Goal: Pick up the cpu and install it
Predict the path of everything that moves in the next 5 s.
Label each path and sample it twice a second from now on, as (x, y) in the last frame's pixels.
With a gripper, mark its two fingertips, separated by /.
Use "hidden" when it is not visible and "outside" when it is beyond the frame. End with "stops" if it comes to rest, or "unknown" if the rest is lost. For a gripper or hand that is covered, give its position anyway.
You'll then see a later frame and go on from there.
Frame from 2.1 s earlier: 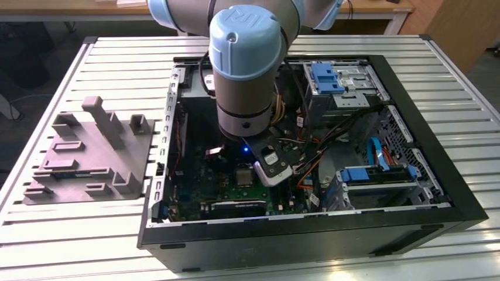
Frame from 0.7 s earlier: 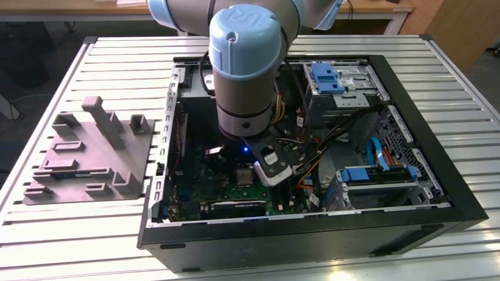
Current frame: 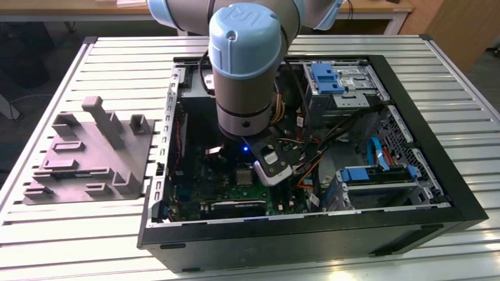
gripper: (257, 179)/(236, 181) (255, 180)/(238, 181) (255, 180)/(238, 181) (256, 180)/(238, 181) (257, 179)/(236, 181) (256, 177)/(237, 178) (252, 177)/(241, 177) (247, 177)/(246, 177) stops

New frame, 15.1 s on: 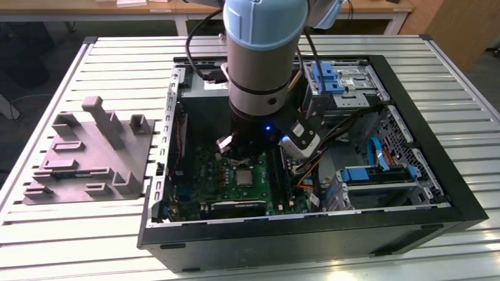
gripper: (255, 164)/(254, 164) (258, 161)/(258, 161) (262, 157)/(262, 157) (263, 152)/(263, 152) (263, 152)/(263, 152) (263, 152)/(263, 152) (263, 152)/(263, 152) (263, 152)/(263, 152) (265, 151)/(265, 151) stops

